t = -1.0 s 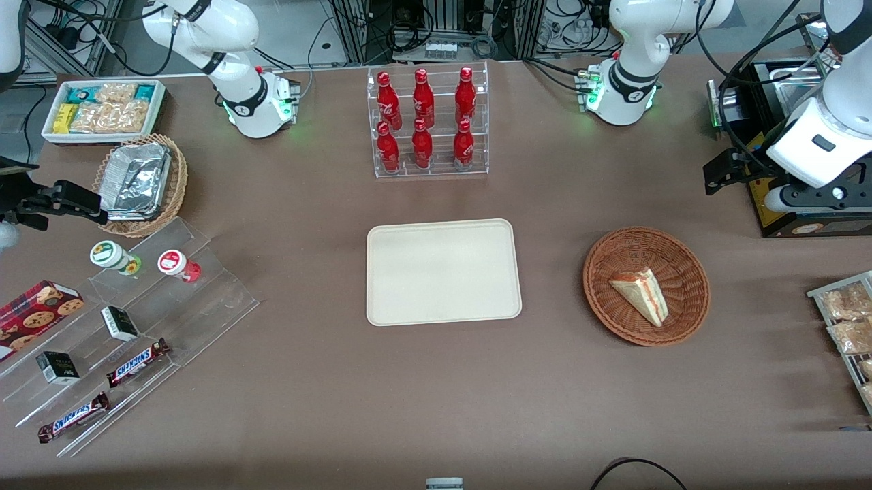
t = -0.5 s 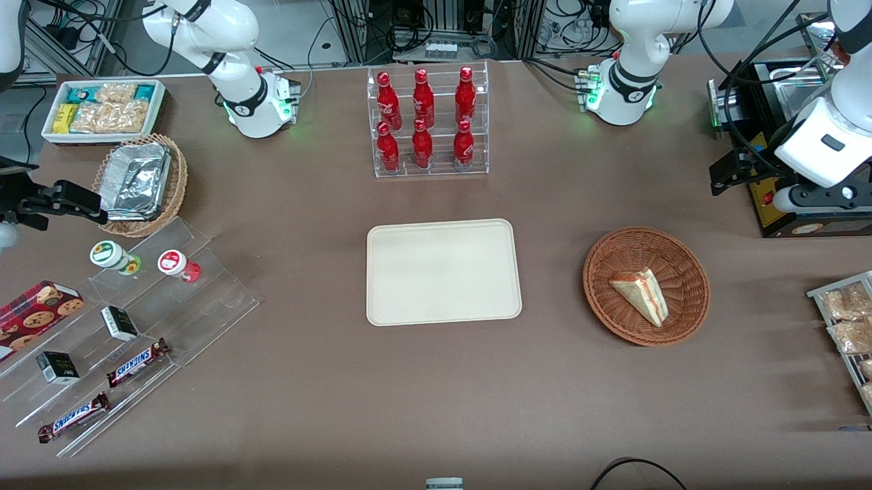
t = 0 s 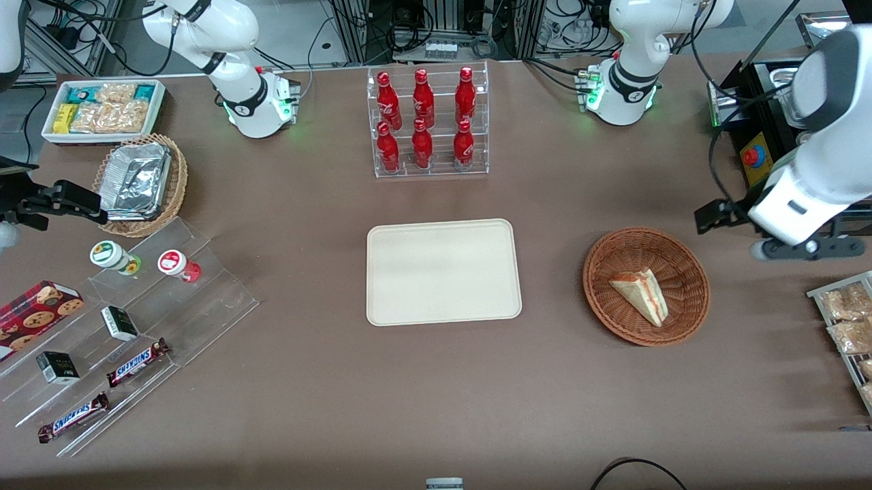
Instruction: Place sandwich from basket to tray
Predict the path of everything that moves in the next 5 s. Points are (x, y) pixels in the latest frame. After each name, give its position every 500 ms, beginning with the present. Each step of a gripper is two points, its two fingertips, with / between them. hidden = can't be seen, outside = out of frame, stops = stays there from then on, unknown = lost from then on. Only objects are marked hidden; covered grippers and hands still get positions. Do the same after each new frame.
wrapped triangular sandwich: (642, 294) (642, 294) (642, 294) (642, 294) (642, 295) (642, 297) (632, 293) (575, 287) (503, 284) (454, 279) (444, 275)
gripper: (700, 230)/(752, 228) (671, 262)/(714, 252) (648, 279)/(683, 265) (632, 288)/(664, 273) (626, 288)/(657, 274) (636, 287)/(647, 281) (641, 276)/(647, 274) (572, 264)/(579, 263) (493, 263)/(500, 262) (447, 258)/(453, 258) (441, 256)/(448, 257)

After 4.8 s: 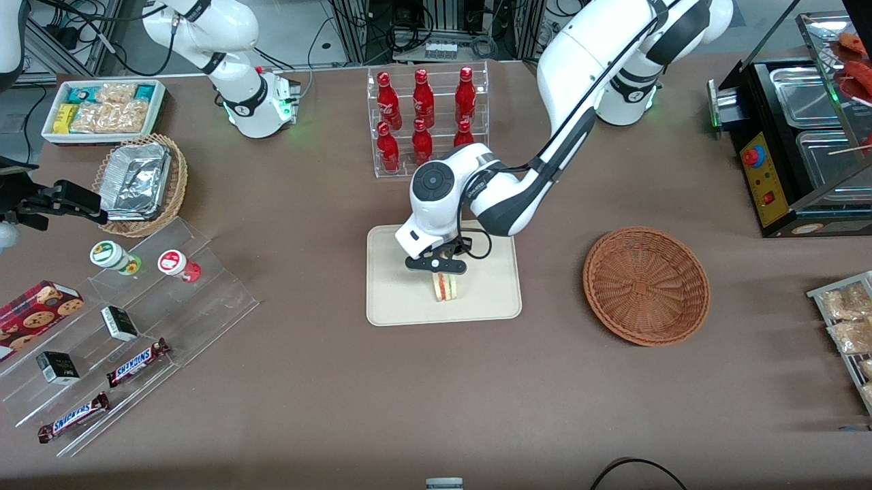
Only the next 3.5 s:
gripper: (442, 256)/(447, 256) (435, 257)/(455, 259) (468, 264)/(510, 258) (570, 257)/(619, 242) (650, 234)/(704, 223) (684, 217)/(740, 211) (716, 193)/(772, 191) (719, 187)/(776, 185)

